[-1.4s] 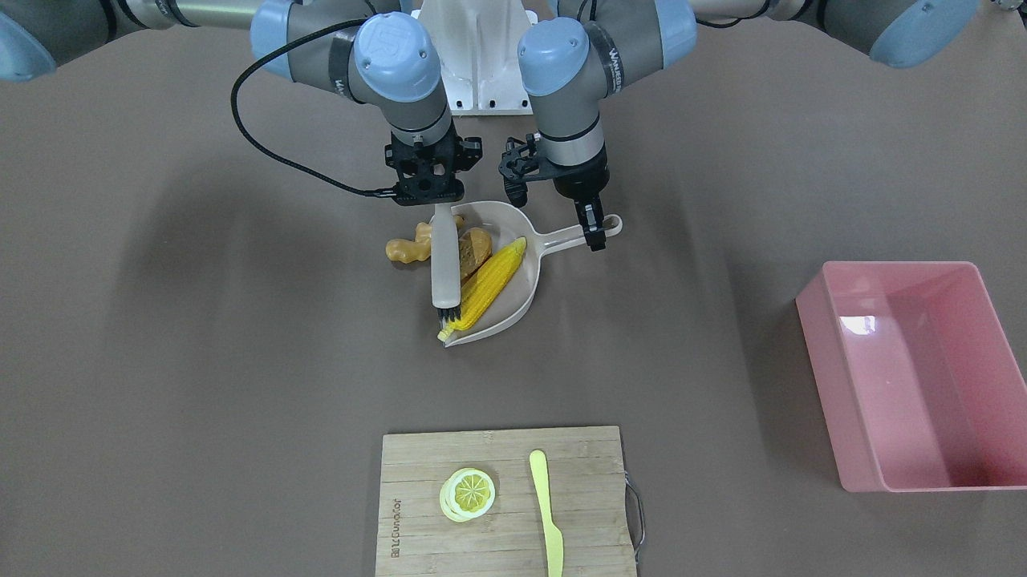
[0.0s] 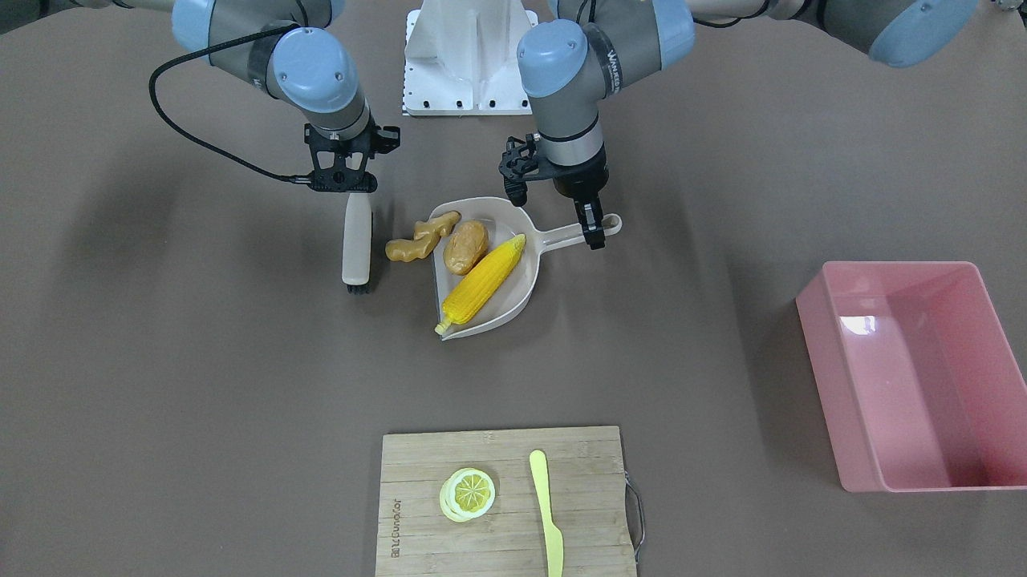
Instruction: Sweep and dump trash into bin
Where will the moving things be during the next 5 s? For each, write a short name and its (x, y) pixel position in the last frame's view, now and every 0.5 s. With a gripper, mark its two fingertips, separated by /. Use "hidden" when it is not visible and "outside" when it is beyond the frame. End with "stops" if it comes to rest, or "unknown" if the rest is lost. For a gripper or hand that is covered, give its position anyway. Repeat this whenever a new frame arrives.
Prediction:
white hand brush: (358, 236) (374, 231) (390, 227) (402, 225) (405, 229) (407, 233) (401, 237) (372, 241) (344, 245) (326, 248) (317, 249)
white dustpan: (496, 261) (495, 261) (493, 260) (490, 259) (482, 258) (474, 256) (467, 254) (464, 253) (460, 251) (459, 245) (460, 237)
yellow corn cob: (483, 282) (481, 282) (479, 281) (476, 280) (468, 279) (460, 278) (453, 277) (450, 275) (447, 273) (447, 268) (448, 260)
brown potato: (465, 247) (465, 246) (464, 246) (462, 245) (457, 243) (451, 242) (447, 240) (444, 237) (441, 235) (440, 229) (440, 221)
ginger root: (422, 239) (428, 238) (434, 236) (435, 235) (426, 234) (417, 233) (407, 232) (395, 229) stops
robot's left gripper: (598, 248)/(596, 233) (599, 249)/(596, 234) (597, 249)/(594, 234) (593, 247)/(590, 232) (584, 242)/(580, 227) (571, 245)/(567, 230) (567, 247)/(563, 233) (562, 251)/(559, 237) (563, 251)/(559, 237) (566, 250)/(562, 236) (572, 229)/(568, 214)
robot's right gripper: (371, 154)/(355, 154) (382, 144)/(367, 144) (393, 143)/(378, 143) (409, 148)/(394, 148) (418, 151)/(403, 152) (419, 153)/(404, 154) (417, 155)/(401, 155) (410, 151)/(393, 151) (371, 151)/(354, 152) (340, 161)/(323, 162) (334, 164)/(318, 164)

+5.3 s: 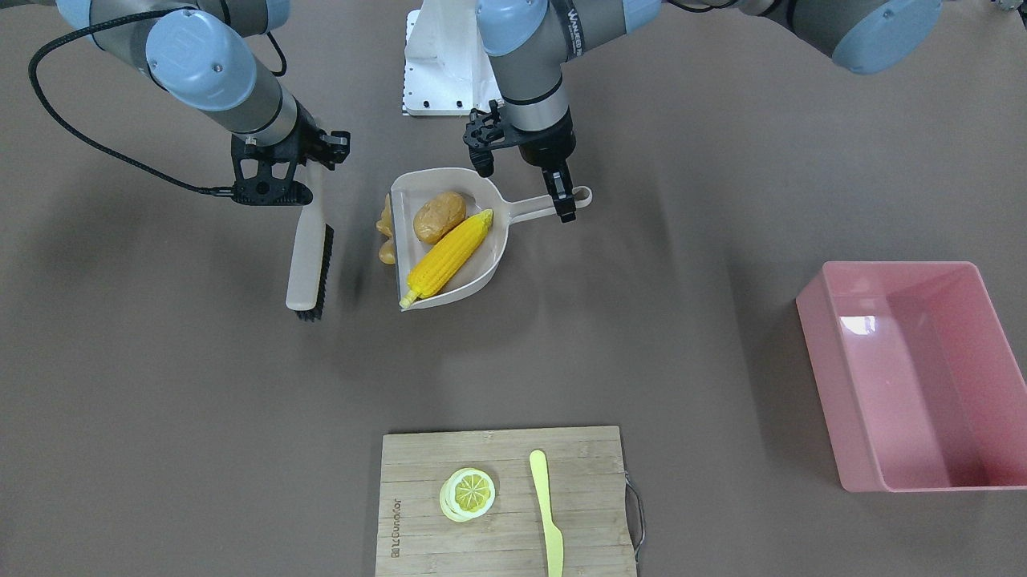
white hand brush: (311, 250) (313, 247) (316, 245) (318, 242) (322, 238) (327, 233) (334, 227) (342, 222) (356, 218) (379, 219) (402, 219)
brown potato: (440, 216) (443, 214) (446, 212) (449, 210) (450, 214) (451, 218) (447, 215) (443, 213) (443, 209) (449, 204) (454, 199)
ginger root: (391, 229) (391, 229) (391, 229) (391, 229) (389, 229) (387, 229) (387, 229) (387, 229) (393, 229) (410, 228) (426, 226)
robot's right gripper: (332, 164)/(315, 164) (332, 162)/(316, 162) (332, 163)/(315, 163) (336, 159)/(319, 159) (336, 156)/(320, 155) (340, 150)/(325, 150) (352, 141)/(336, 140) (354, 138)/(339, 138) (361, 136)/(345, 136) (390, 147)/(375, 147) (418, 146)/(404, 146)

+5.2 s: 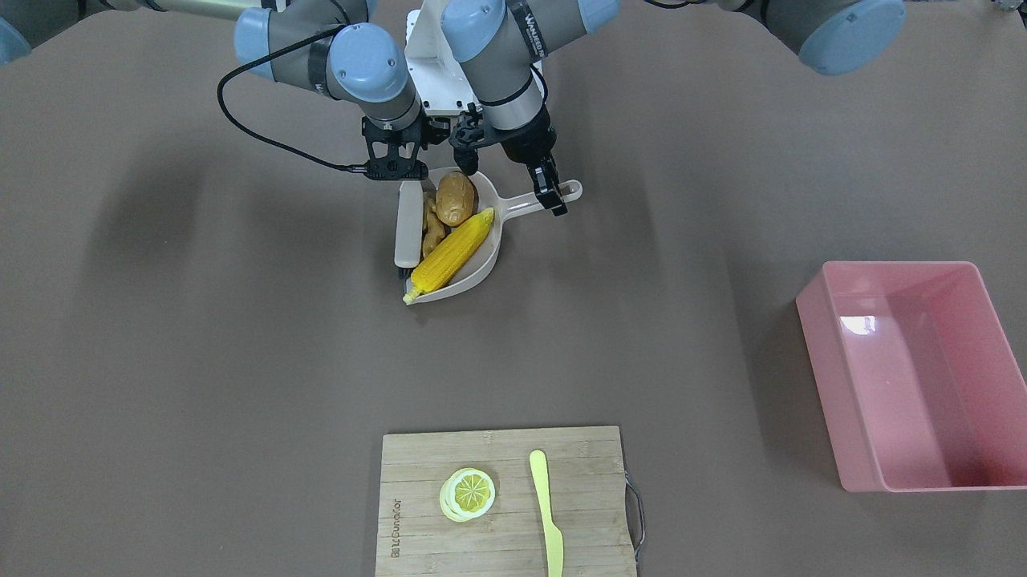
white hand brush: (409, 220) (409, 220) (405, 221) (401, 222) (394, 223) (387, 224) (365, 229) (307, 243) (250, 248) (228, 248) (230, 243)
white dustpan: (461, 229) (453, 232) (451, 232) (450, 232) (448, 229) (447, 226) (446, 225) (448, 233) (464, 240) (555, 261) (700, 291)
yellow corn cob: (451, 253) (444, 256) (442, 256) (440, 256) (439, 253) (437, 248) (436, 248) (440, 259) (458, 270) (555, 294) (708, 327)
brown potato: (456, 197) (451, 197) (449, 198) (447, 200) (446, 197) (445, 193) (444, 193) (447, 199) (461, 202) (546, 218) (680, 243)
ginger root: (432, 226) (433, 229) (429, 229) (425, 228) (421, 224) (418, 218) (416, 217) (418, 222) (430, 228) (515, 248) (652, 277)
robot's left gripper: (562, 215)/(560, 201) (553, 217)/(550, 204) (552, 224)/(549, 210) (552, 226)/(549, 213) (554, 227)/(551, 214) (551, 225)/(547, 211) (549, 223)/(546, 210) (552, 229)/(549, 215) (569, 233)/(562, 218) (647, 231)/(635, 215) (796, 257)/(777, 241)
robot's right gripper: (423, 146)/(409, 146) (426, 144)/(412, 144) (425, 145)/(410, 145) (422, 147)/(407, 147) (421, 143)/(406, 143) (415, 140)/(400, 140) (398, 135)/(381, 136) (342, 146)/(324, 146) (273, 151)/(254, 151) (251, 157)/(232, 157) (251, 154)/(232, 154)

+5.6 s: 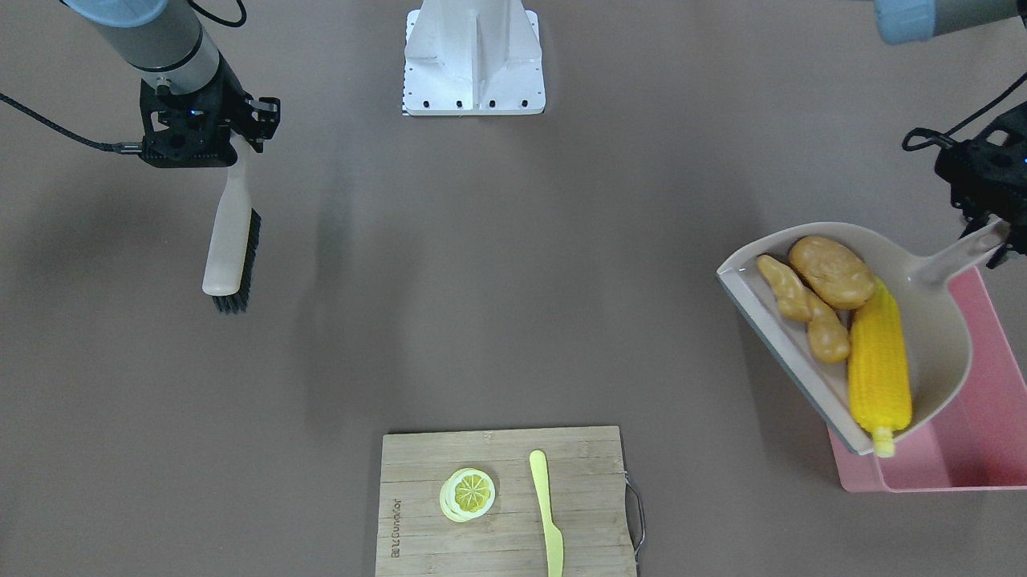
white hand brush: (233, 239) (245, 235) (258, 231) (264, 229) (265, 229) (266, 228) (268, 228) (273, 226) (276, 225) (264, 234) (251, 243)
white dustpan: (863, 325) (928, 315) (993, 304) (1022, 300) (1022, 301) (1021, 301) (1021, 299) (1021, 292) (1006, 286) (893, 291) (780, 296)
yellow corn cob: (879, 364) hidden hidden hidden hidden hidden (912, 307) (929, 327) (944, 345) stops
brown potato: (831, 271) (910, 265) (989, 259) (1024, 261) (1025, 269) (941, 293) (852, 317) stops
ginger root: (806, 309) (887, 301) (968, 294) (1007, 296) (1012, 305) (942, 357) (868, 410) stops
robot's left gripper: (989, 263)/(964, 245) outside outside outside outside outside outside outside outside outside (942, 253)/(922, 233)
robot's right gripper: (259, 147)/(240, 147) (269, 146)/(250, 147) (279, 145)/(260, 146) (280, 146)/(261, 147) (280, 146)/(261, 147) (279, 146)/(260, 147) (282, 145)/(263, 146) (288, 142)/(269, 143) (289, 141)/(271, 143) (282, 146)/(264, 147) (268, 157)/(249, 157)

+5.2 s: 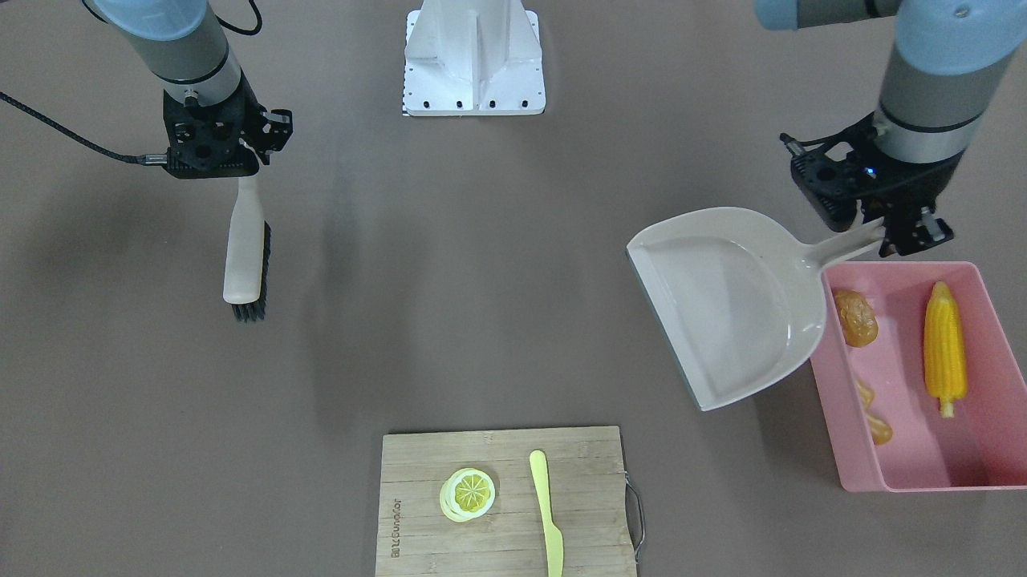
white hand brush: (247, 245) (245, 248) (242, 250) (240, 251) (239, 252) (238, 252) (232, 256) (215, 271) (171, 291) (106, 300) (70, 305)
white dustpan: (745, 298) (696, 294) (652, 290) (644, 290) stops
robot's left gripper: (891, 251)/(874, 231) (791, 253)/(783, 234) (776, 280)/(769, 262) (764, 278)/(758, 260) (752, 276)/(746, 259) (743, 280)/(733, 246) (754, 286)/(737, 236) (806, 290)/(758, 243) (873, 284)/(800, 254) (914, 271)/(835, 251) (918, 268)/(839, 250)
robot's right gripper: (266, 159)/(246, 160) (261, 162)/(242, 162) (260, 164)/(241, 164) (258, 166)/(239, 167) (258, 166)/(239, 167) (258, 166)/(239, 167) (255, 167)/(236, 168) (236, 179)/(216, 180) (183, 201)/(162, 203) (134, 213)/(115, 213) (105, 240)/(87, 238)

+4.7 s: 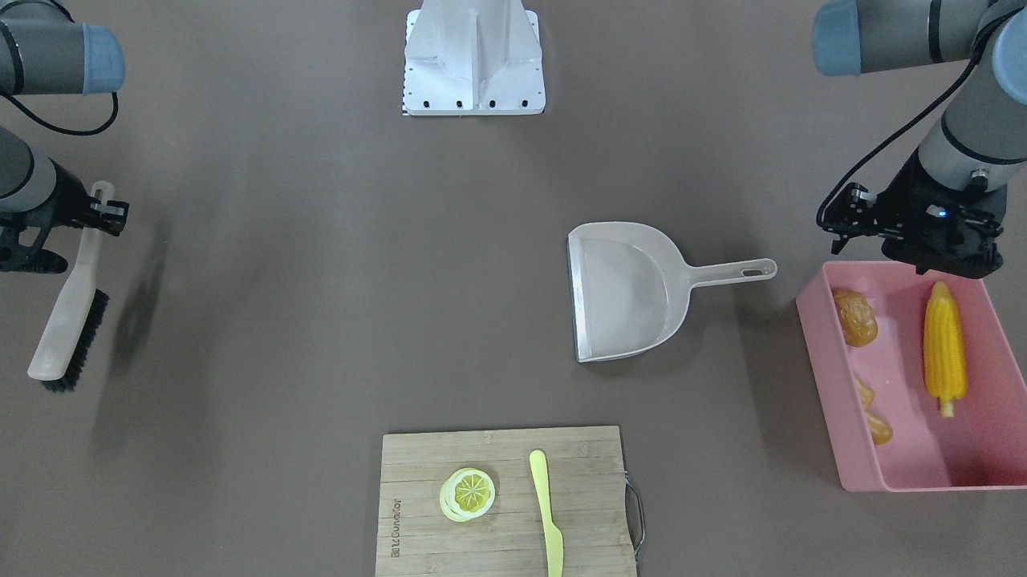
robot's left gripper: (917, 269)/(839, 250) (918, 268)/(839, 250) (918, 268)/(840, 250) (919, 268)/(840, 250) (920, 268)/(841, 251) (929, 269)/(849, 252) (969, 266)/(886, 252) outside outside outside outside
robot's right gripper: (118, 228)/(99, 227) (103, 238)/(86, 237) (98, 233)/(80, 232) (97, 232)/(74, 231) (105, 230)/(43, 227) (60, 221)/outside outside outside outside outside outside

